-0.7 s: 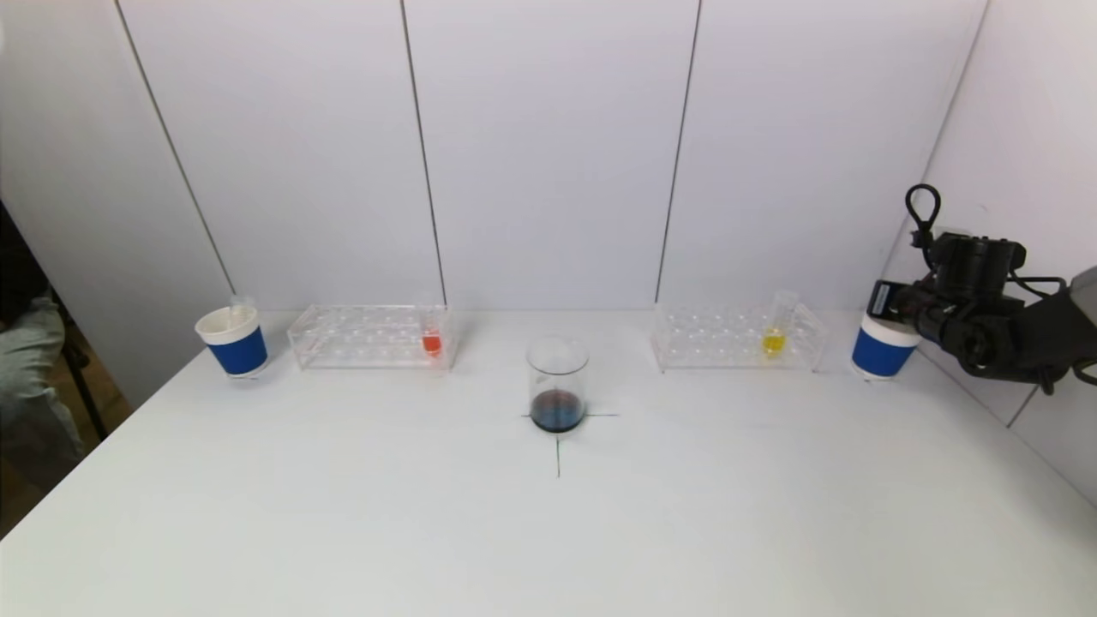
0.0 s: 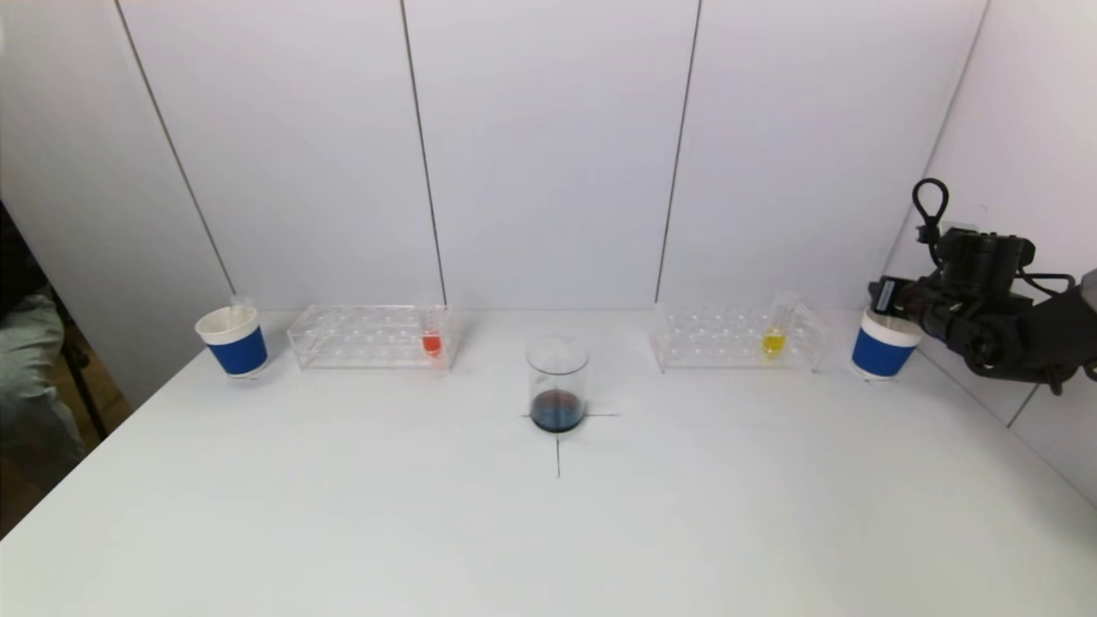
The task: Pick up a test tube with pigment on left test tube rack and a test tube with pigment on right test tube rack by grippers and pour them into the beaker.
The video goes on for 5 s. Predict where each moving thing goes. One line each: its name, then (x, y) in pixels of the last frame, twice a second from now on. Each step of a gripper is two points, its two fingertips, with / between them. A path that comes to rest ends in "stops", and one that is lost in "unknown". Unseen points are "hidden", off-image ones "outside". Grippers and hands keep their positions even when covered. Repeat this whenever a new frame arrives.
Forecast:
robot's right gripper: (879, 279)/(929, 288) (873, 268)/(949, 282) (896, 250)/(984, 265) (945, 276)/(1055, 290) (1052, 378)/outside outside outside outside stops

